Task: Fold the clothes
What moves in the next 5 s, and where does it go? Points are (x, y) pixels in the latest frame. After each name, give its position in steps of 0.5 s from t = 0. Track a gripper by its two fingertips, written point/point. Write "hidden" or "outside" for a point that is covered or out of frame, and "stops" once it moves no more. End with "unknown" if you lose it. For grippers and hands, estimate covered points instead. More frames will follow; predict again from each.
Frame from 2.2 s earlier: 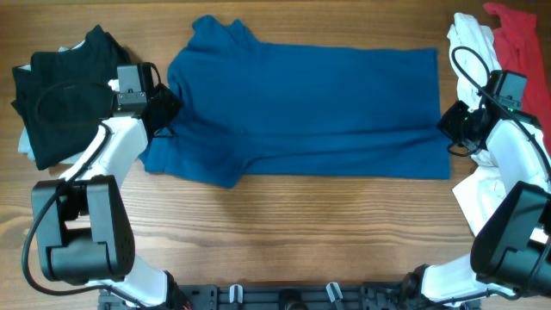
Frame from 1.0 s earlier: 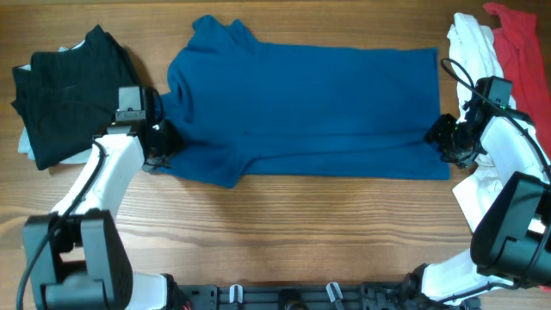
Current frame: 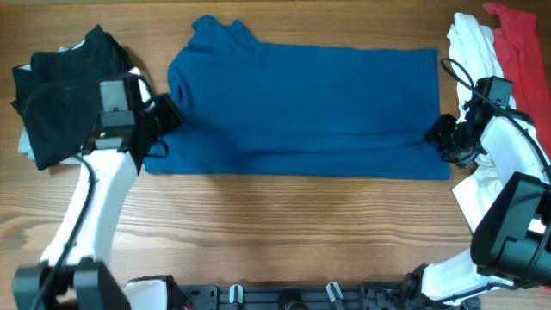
blue t-shirt: (300, 109) (300, 109) (300, 109) (299, 109) (299, 109) (296, 114) (292, 121) (287, 132) (282, 146) (279, 155) (276, 161)
robot's left gripper: (174, 106)/(174, 106) (179, 114)/(179, 114) (184, 117)/(185, 117) (204, 126)/(204, 126) (187, 122)/(192, 118) (186, 131)/(193, 125) (185, 141)/(192, 135) (177, 165)/(185, 158) (173, 173)/(181, 165) (152, 179)/(177, 158) (152, 109)/(179, 91)
robot's right gripper: (427, 139)/(447, 154) (427, 139)/(447, 154) (427, 139)/(447, 154) (427, 139)/(447, 154) (427, 139)/(447, 154) (427, 130)/(451, 147) (422, 160)/(440, 172) (439, 190)/(439, 190) (443, 200)/(444, 200) (445, 159)/(474, 186) (446, 150)/(477, 175)

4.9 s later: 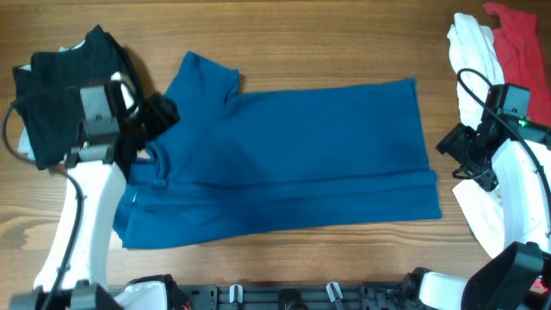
robot's left gripper: (148, 123)/(175, 104) (167, 91)/(194, 77) (156, 97)/(182, 84) (159, 95)/(181, 86) (170, 102)/(182, 97) (178, 110)/(178, 110) (177, 119)/(177, 119) stops
robot's right gripper: (448, 150)/(479, 176) (444, 150)/(475, 174) (444, 150)/(475, 174) (444, 151)/(475, 174) (444, 150)/(475, 174) (435, 141)/(465, 161) (419, 74)/(446, 83) (392, 75)/(425, 84) (391, 82)/(421, 87) (393, 84)/(408, 84) (402, 86)/(402, 86)

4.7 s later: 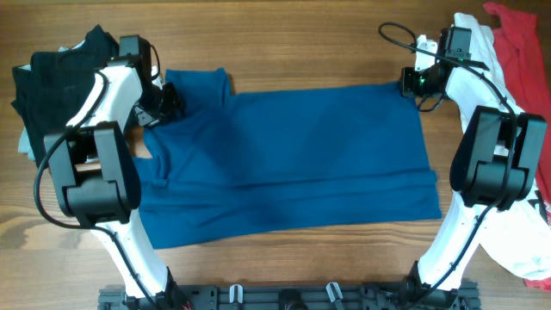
blue t-shirt: (276, 162) (276, 163) (276, 175) (271, 192) (267, 198) stops
robot's left gripper: (177, 119)/(177, 119) (176, 120)/(176, 120) (169, 131)/(169, 131) (130, 161)/(130, 161) (138, 198)/(138, 198) (136, 205)/(136, 205) (146, 210)/(146, 210) (151, 209)/(151, 209) (142, 212)/(150, 203) (139, 211)/(156, 192) (160, 201)/(179, 184)
robot's right gripper: (401, 86)/(403, 86) (404, 88)/(405, 88) (439, 99)/(439, 99) (447, 144)/(448, 144) (436, 173)/(437, 173) (435, 175)/(436, 175) (435, 174)/(436, 174) (436, 175)/(436, 175) (430, 179)/(454, 188) (418, 173)/(452, 186) (405, 170)/(444, 187)

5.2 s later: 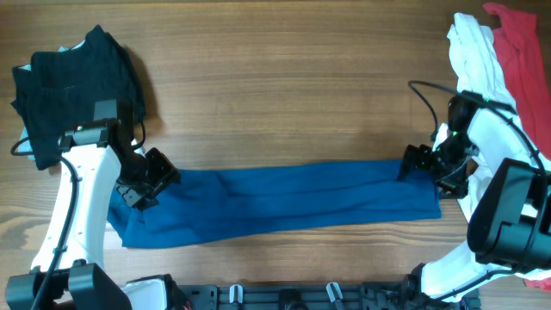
blue t-shirt: (269, 201) (275, 195) (283, 187) (287, 186) stops
robot's left gripper: (160, 201)/(179, 184) (160, 202)/(180, 184) (160, 191)/(179, 174) (160, 187)/(179, 170) (161, 188)/(179, 171) (161, 188)/(179, 171) (161, 188)/(179, 171) (161, 188)/(179, 171) (166, 193)/(189, 173) (184, 194)/(214, 176) (193, 193)/(223, 179)
robot's right gripper: (400, 180)/(438, 197) (411, 183)/(415, 186) (433, 159)/(434, 160) (477, 145)/(478, 146) (394, 144)/(396, 144) (356, 151)/(375, 152) (361, 154)/(378, 153) (365, 147)/(376, 148) (331, 176)/(341, 175) stops

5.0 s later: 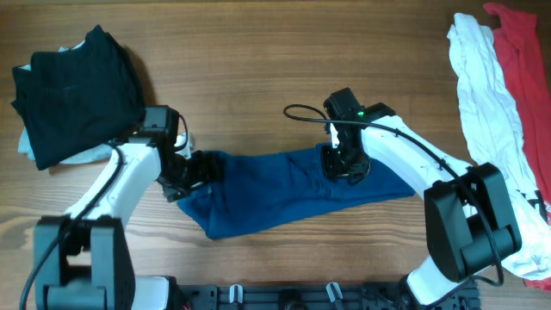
blue t-shirt: (291, 185) (291, 185) (289, 188) (265, 175) (208, 139) (218, 140) (240, 148) stops
robot's left gripper: (195, 192)/(225, 179) (209, 191)/(239, 183) (237, 195)/(240, 194) (197, 173)/(198, 172) (141, 112)/(142, 112) (239, 115)/(240, 115) (259, 143)/(267, 142) (233, 102)/(250, 99) (196, 101)/(210, 95) (266, 137)/(278, 133) (268, 134)/(279, 131)
robot's right gripper: (329, 175)/(339, 175) (329, 175)/(339, 175) (330, 176)/(339, 175) (326, 151)/(335, 150) (387, 121)/(396, 123) (391, 125)/(399, 126) (391, 126)/(399, 127) (391, 126)/(399, 127) (385, 127)/(393, 128) stops

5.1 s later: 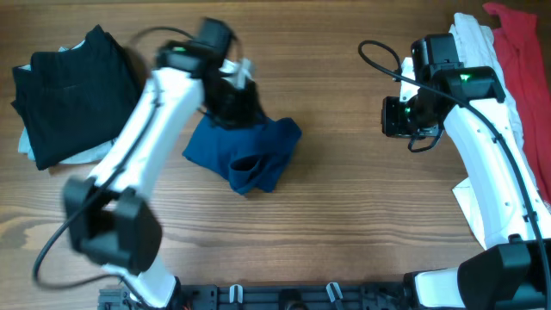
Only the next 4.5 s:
blue t-shirt: (243, 148) (243, 148) (247, 151) (251, 153) (256, 155) (262, 156) (264, 157) (258, 155) (245, 152) (242, 152)
robot's left gripper: (252, 122)/(262, 119) (231, 141)/(239, 137) (295, 186)/(304, 185) (265, 113)/(275, 111) (307, 172)/(315, 172) (273, 137)/(283, 135) (224, 139)/(236, 131) (225, 153)/(237, 145) (193, 115)/(207, 103) (181, 150)/(203, 135)
robot's right gripper: (385, 128)/(393, 128) (385, 128)/(393, 129) (385, 128)/(393, 129) (385, 129)/(393, 130) (385, 129)/(393, 130) (385, 129)/(393, 129) (343, 107)/(350, 107) (291, 137)/(297, 136) (276, 165)/(279, 164) (309, 136)/(313, 136)

